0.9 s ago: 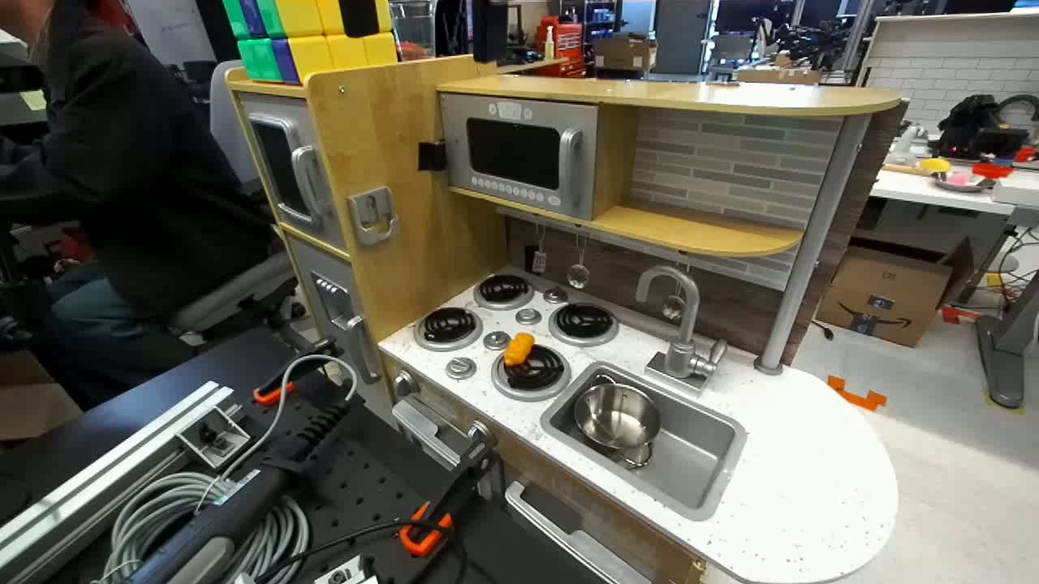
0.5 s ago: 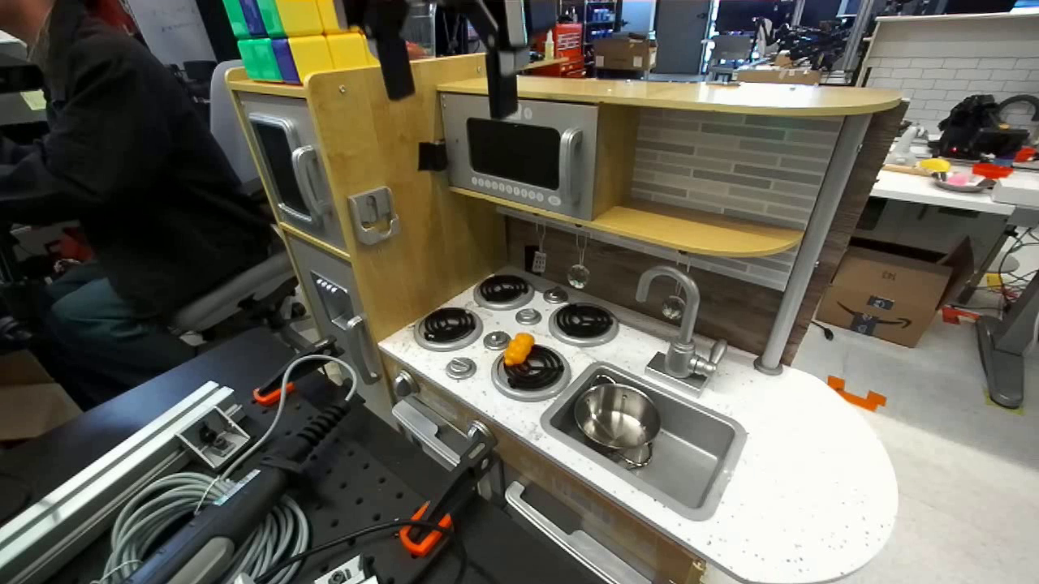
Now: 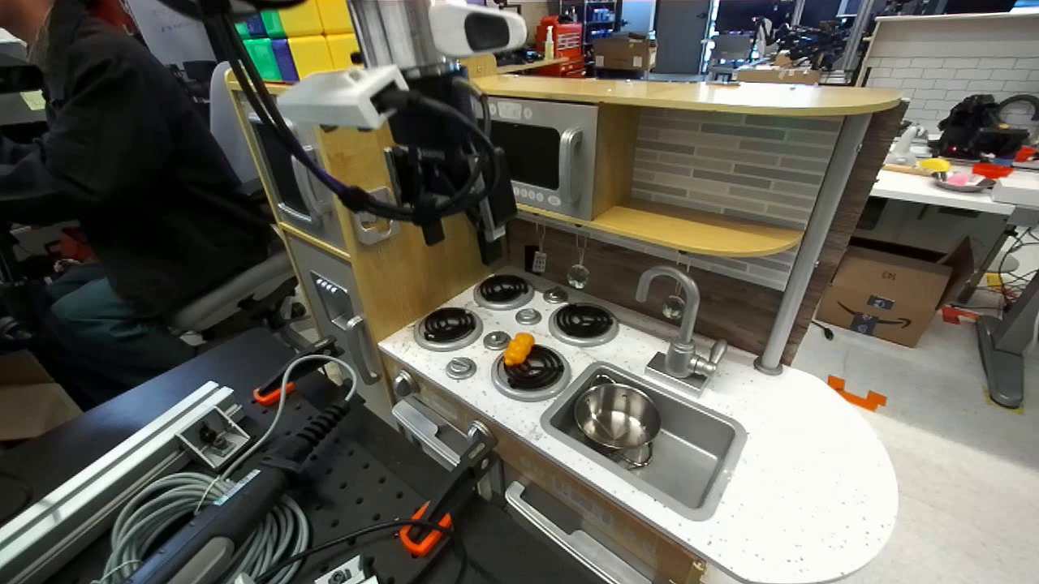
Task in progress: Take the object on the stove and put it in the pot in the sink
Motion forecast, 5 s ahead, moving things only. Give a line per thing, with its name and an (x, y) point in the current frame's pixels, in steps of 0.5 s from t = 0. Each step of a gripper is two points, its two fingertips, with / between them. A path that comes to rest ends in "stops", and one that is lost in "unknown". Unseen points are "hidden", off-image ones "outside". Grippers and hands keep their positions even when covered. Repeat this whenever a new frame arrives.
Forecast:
gripper: (493, 261)/(440, 244) (505, 322)/(467, 307) (514, 323)/(477, 308) (542, 320)/(505, 300) (551, 324)/(514, 306) (552, 305)/(505, 299) (545, 302)/(497, 294) (537, 318)/(491, 314) (523, 337)/(482, 330) (526, 355)/(493, 348) (516, 358)/(500, 354)

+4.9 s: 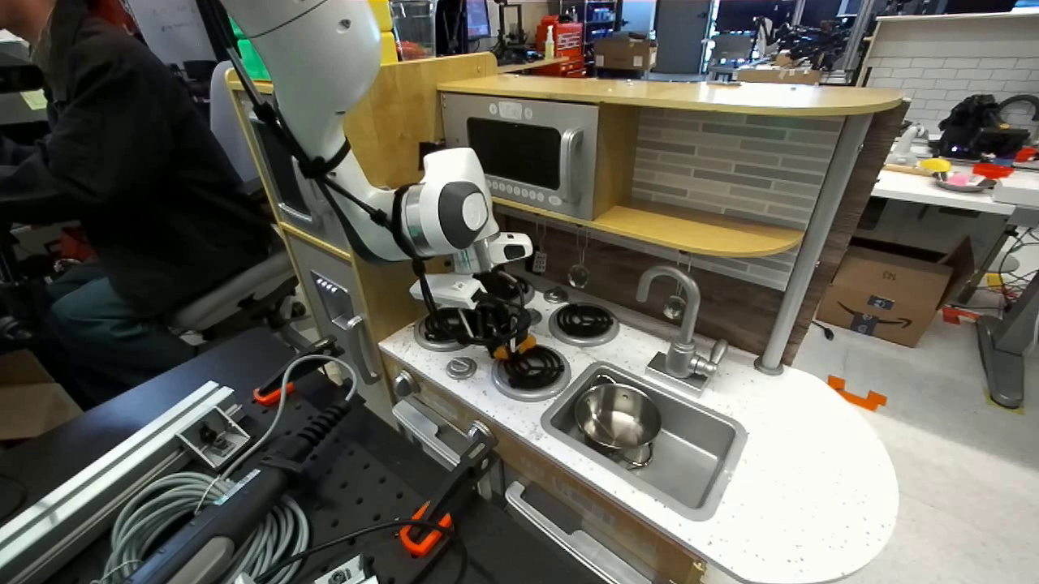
orange toy chicken drumstick: (515, 346) (515, 339) (516, 332) (537, 332) (605, 350) (672, 380) (649, 388) (626, 398) (624, 428) stops
gripper: (516, 359)/(498, 355) (511, 357)/(505, 355) (508, 355)/(506, 354) (507, 355)/(506, 353) (606, 380)/(605, 378) (647, 419)/(645, 416) (611, 425)/(610, 423) (619, 427)/(614, 420) (632, 428)/(618, 406) (621, 401)/(600, 370) (611, 374)/(585, 339)

